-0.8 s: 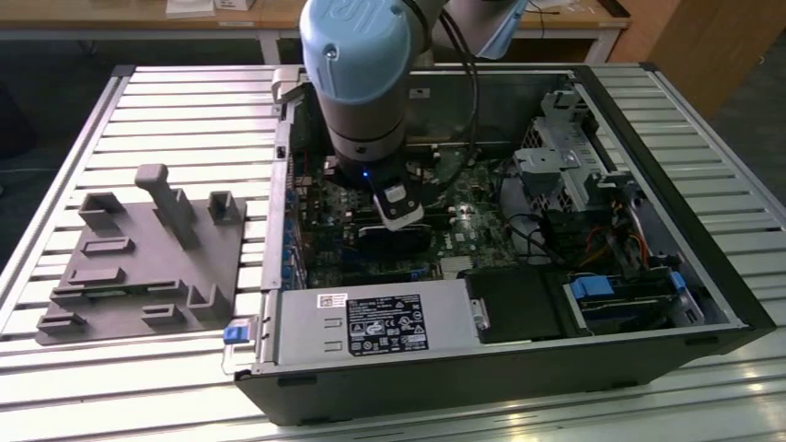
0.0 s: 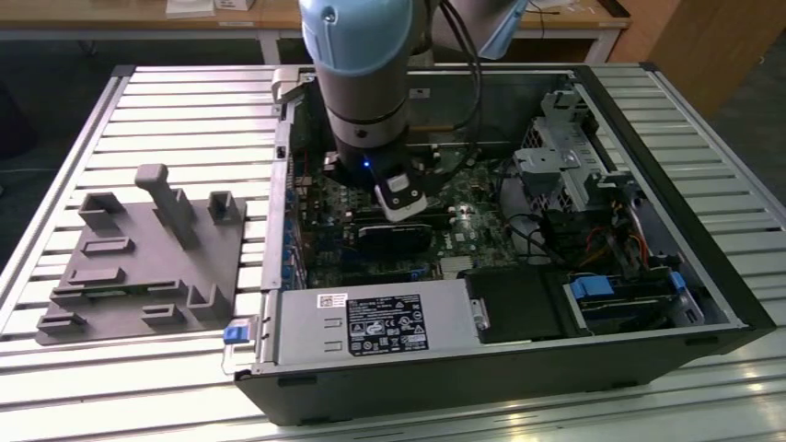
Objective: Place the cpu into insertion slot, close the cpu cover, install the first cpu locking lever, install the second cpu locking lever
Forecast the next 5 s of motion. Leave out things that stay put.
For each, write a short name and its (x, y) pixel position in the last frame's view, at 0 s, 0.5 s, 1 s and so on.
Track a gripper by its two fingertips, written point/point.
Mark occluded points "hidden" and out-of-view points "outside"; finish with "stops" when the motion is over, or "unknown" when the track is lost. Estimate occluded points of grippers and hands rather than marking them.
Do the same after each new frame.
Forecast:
metal cpu locking lever: (391, 192) (394, 192) (397, 193) (401, 195) (405, 198) stops
gripper: (382, 204)/(382, 204) (385, 206)/(385, 206) (392, 207)/(392, 207) (402, 206)/(401, 206) (410, 206)/(410, 206) (415, 204)/(415, 204) (415, 198)/(415, 198) (415, 195)/(414, 195) (413, 190)/(413, 190) stops

